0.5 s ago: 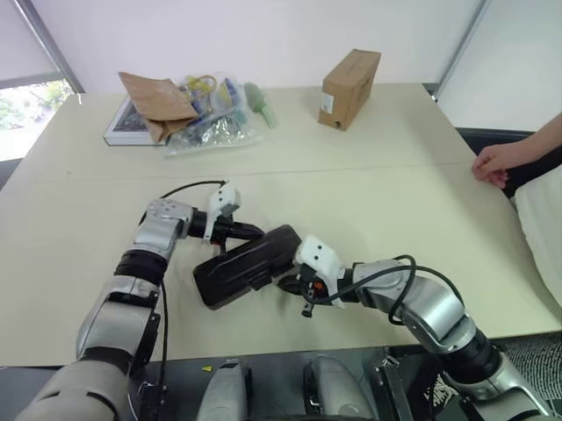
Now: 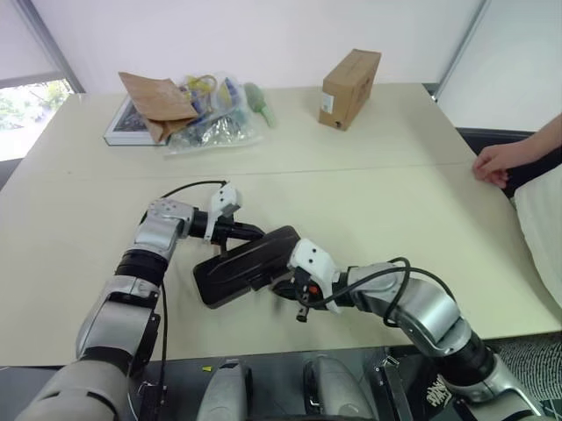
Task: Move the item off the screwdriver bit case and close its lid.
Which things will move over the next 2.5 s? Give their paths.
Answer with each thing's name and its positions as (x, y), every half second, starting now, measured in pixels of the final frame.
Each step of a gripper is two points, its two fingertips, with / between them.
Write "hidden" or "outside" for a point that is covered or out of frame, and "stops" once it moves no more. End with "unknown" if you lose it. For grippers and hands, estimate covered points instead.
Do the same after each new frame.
right gripper: (271, 290)/(272, 287) (266, 287)/(267, 283) (260, 290)/(262, 287) (262, 286)/(264, 282) (264, 282)/(266, 278) (265, 277)/(267, 274)

